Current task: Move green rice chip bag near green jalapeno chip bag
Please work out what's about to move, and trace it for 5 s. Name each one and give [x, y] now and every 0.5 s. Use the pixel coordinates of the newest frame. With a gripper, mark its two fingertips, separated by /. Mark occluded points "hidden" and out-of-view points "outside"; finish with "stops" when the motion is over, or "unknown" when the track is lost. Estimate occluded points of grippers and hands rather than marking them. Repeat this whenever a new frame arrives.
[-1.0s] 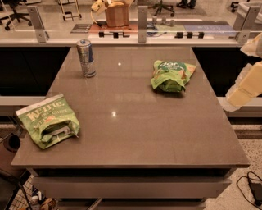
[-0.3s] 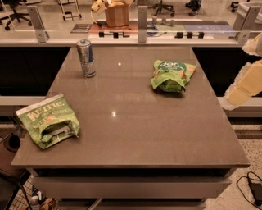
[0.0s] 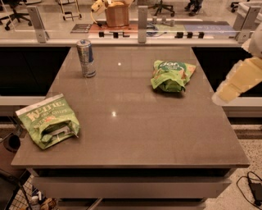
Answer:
green rice chip bag: [172, 76] [172, 76] [172, 76] [172, 76] [172, 76] [171, 75] [171, 75] [171, 74] [170, 71] stops
robot gripper with yellow fingers: [216, 100]/[243, 46] [198, 92]/[234, 47] [181, 82]/[219, 47] [169, 82]/[204, 50] [160, 89]/[192, 56] [158, 95]/[187, 62] [159, 95]/[186, 64] [160, 92]/[183, 66] [164, 83]/[174, 72] [165, 80]/[173, 71] [167, 78]/[172, 71]

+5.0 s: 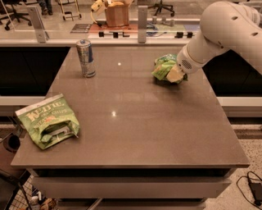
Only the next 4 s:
green rice chip bag: [170, 69] [172, 63] [169, 65] [159, 73] [142, 87] [125, 98] [119, 103] [117, 107] [114, 117]
robot gripper with yellow fingers: [167, 78]/[172, 71] [169, 72]/[174, 65] [168, 75]/[172, 66] [161, 84]/[165, 74] [147, 100]/[151, 88] [130, 113]/[134, 100] [124, 118]/[128, 105] [122, 120]/[127, 104] [119, 128]/[126, 103]

